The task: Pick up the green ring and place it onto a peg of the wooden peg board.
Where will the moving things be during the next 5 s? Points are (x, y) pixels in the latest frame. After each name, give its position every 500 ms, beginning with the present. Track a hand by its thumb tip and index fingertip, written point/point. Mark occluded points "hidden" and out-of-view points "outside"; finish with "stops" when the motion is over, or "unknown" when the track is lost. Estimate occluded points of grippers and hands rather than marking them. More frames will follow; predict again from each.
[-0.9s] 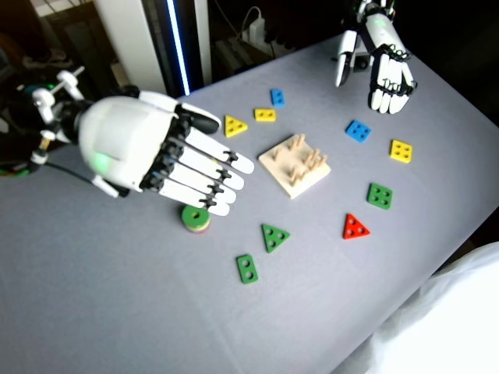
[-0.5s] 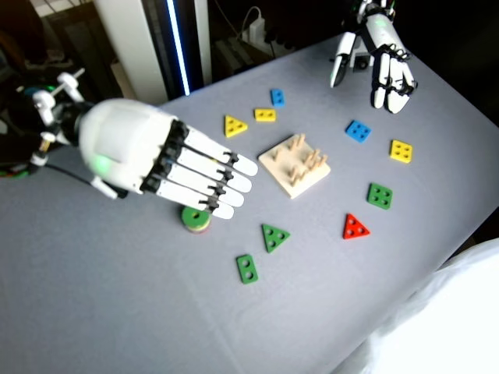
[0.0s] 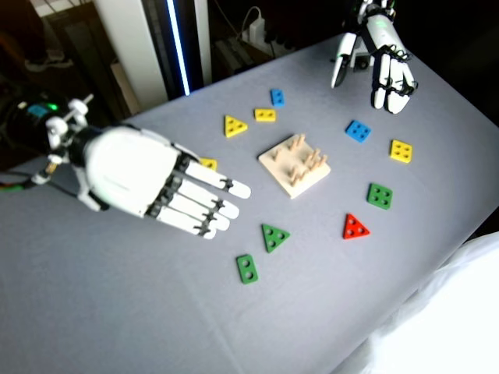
left robot hand: (187, 176)/(248, 193) (180, 197)/(242, 212) (179, 210)/(229, 225) (182, 213)/(218, 225) (182, 212)/(215, 222) (187, 206)/(219, 215) (220, 179)/(254, 185) (254, 155)/(287, 155) (267, 144)/(298, 141) (265, 146)/(295, 143) (265, 150)/(295, 146)

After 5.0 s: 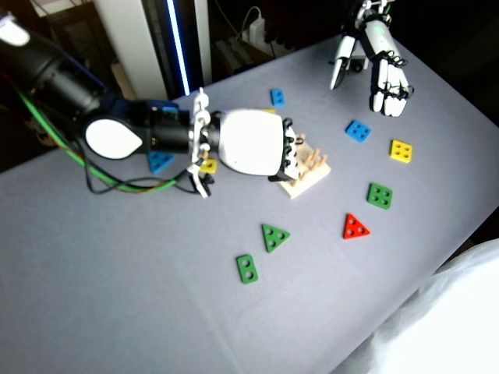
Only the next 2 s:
wooden peg board: (295, 165) (295, 165) (303, 167) stops
left robot hand: (265, 150)/(295, 146) (271, 153)/(301, 149) (271, 152)/(308, 147) (269, 148)/(310, 144) (264, 141)/(308, 140)

